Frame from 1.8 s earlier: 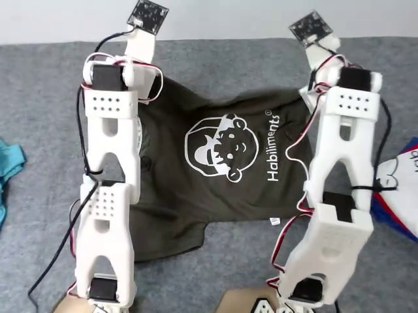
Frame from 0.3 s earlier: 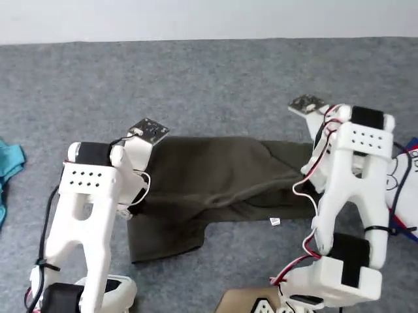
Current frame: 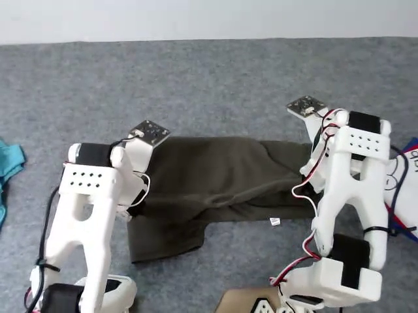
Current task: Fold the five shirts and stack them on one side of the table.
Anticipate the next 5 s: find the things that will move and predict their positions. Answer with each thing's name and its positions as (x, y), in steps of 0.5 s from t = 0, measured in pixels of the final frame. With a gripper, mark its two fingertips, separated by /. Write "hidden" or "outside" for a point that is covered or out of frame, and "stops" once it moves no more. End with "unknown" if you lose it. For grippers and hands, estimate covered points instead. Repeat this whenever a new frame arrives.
left gripper: (135, 210)/(141, 202) (129, 223)/(138, 207) (129, 193)/(137, 177) (141, 177)/(148, 162) (148, 175)/(153, 162) (148, 175)/(153, 162) (148, 175)/(153, 162) (147, 175)/(153, 162) (144, 172)/(150, 159) (132, 167)/(137, 153) (97, 171)/(100, 157)
right gripper: (318, 184)/(313, 176) (326, 181)/(317, 168) (321, 160)/(312, 147) (305, 154)/(298, 141) (297, 156)/(291, 143) (290, 158)/(287, 153) (308, 140)/(305, 136) (309, 136)/(303, 127) (304, 134)/(299, 124) (298, 127)/(294, 117) (295, 170)/(292, 162)

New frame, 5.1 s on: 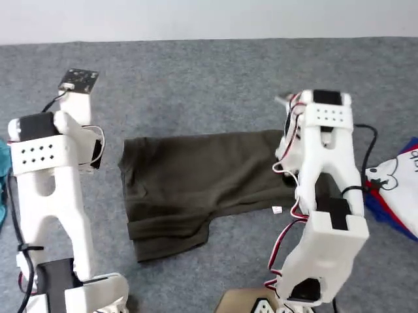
left gripper: (90, 172)/(92, 158) (88, 173)/(90, 159) (58, 182)/(58, 167) (21, 204)/(19, 189) (5, 220)/(1, 206) (5, 220)/(1, 206) (5, 220)/(1, 206) (6, 220)/(2, 207) (8, 221)/(3, 208) stops
right gripper: (295, 179)/(291, 171) (307, 203)/(304, 197) (284, 192)/(280, 185) (248, 204)/(239, 199) (223, 223)/(210, 220) (211, 228)/(198, 226) (200, 232)/(187, 231) (196, 218)/(185, 217) (193, 198)/(186, 197) (191, 179)/(187, 177) (188, 169)/(179, 165)

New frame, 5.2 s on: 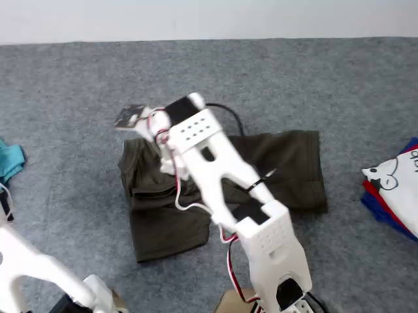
right gripper: (185, 172)/(173, 168) (163, 195)/(150, 191) (166, 187)/(156, 182) (173, 175)/(162, 171) (165, 185)/(154, 181) (157, 190)/(151, 187) (166, 175)/(161, 171) (181, 159)/(174, 155) (202, 158)/(195, 154) (224, 177)/(219, 173) (208, 195)/(203, 192)

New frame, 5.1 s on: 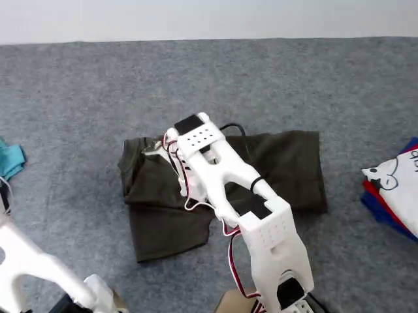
left gripper: (7, 215)/(3, 202) (13, 209)/(9, 195) (11, 211)/(7, 196) (8, 212)/(4, 198) outside outside outside outside outside outside outside
right gripper: (203, 199)/(198, 196) (209, 192)/(204, 188) (207, 197)/(200, 193) (205, 202)/(197, 198) (205, 225)/(193, 223) (204, 246)/(190, 246) (202, 246)/(192, 246) (201, 241)/(190, 240) (190, 248)/(176, 248) (176, 251)/(168, 252) (169, 239)/(165, 238)

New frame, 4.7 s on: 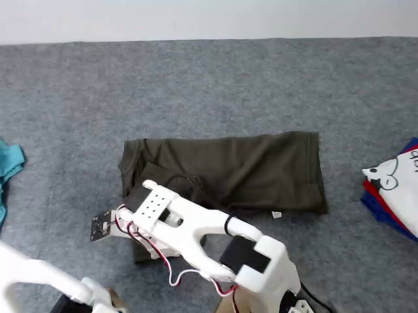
dark olive T-shirt: (216, 183) (216, 182) (219, 178) (223, 174) stops
right gripper: (170, 250)/(167, 250) (168, 231)/(164, 230) (171, 205)/(167, 204) (184, 181)/(179, 179) (190, 171)/(183, 167) (183, 181)/(171, 175) (177, 193)/(168, 187) (186, 171)/(180, 167) (172, 173)/(167, 170) (161, 176)/(156, 173) (167, 182)/(161, 178)

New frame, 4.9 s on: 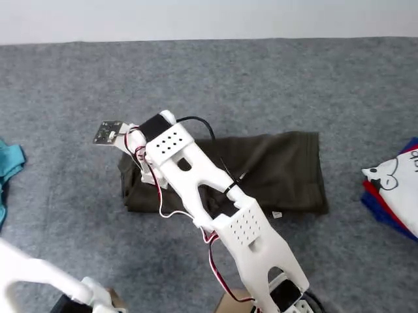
right gripper: (162, 182)/(155, 178) (189, 182)/(184, 178) (198, 175)/(193, 171) (251, 158)/(246, 154) (303, 180)/(300, 174) (321, 196)/(318, 190) (314, 202)/(311, 196) (320, 206)/(318, 200) (322, 192)/(319, 186) (310, 168)/(306, 161) (300, 179)/(297, 171)

